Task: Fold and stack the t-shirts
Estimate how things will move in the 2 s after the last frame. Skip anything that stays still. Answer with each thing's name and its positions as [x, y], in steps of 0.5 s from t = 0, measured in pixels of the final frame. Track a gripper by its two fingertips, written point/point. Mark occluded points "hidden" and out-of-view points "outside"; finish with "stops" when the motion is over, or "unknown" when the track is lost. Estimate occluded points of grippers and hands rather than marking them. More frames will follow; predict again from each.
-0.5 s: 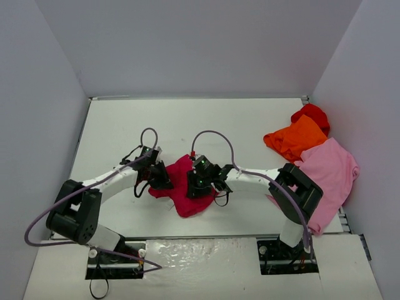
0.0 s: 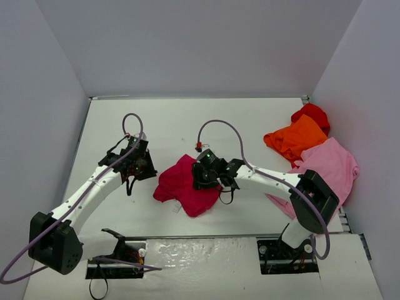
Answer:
left gripper: [155, 176]/[156, 171] [157, 170]/[140, 153] [158, 176]/[140, 158] [158, 183]/[140, 164] [159, 190]/[141, 171]
right gripper: [195, 188]/[194, 173] [198, 174]/[199, 156] [194, 186]/[197, 168] [190, 199]/[194, 182] [187, 212]/[191, 197]

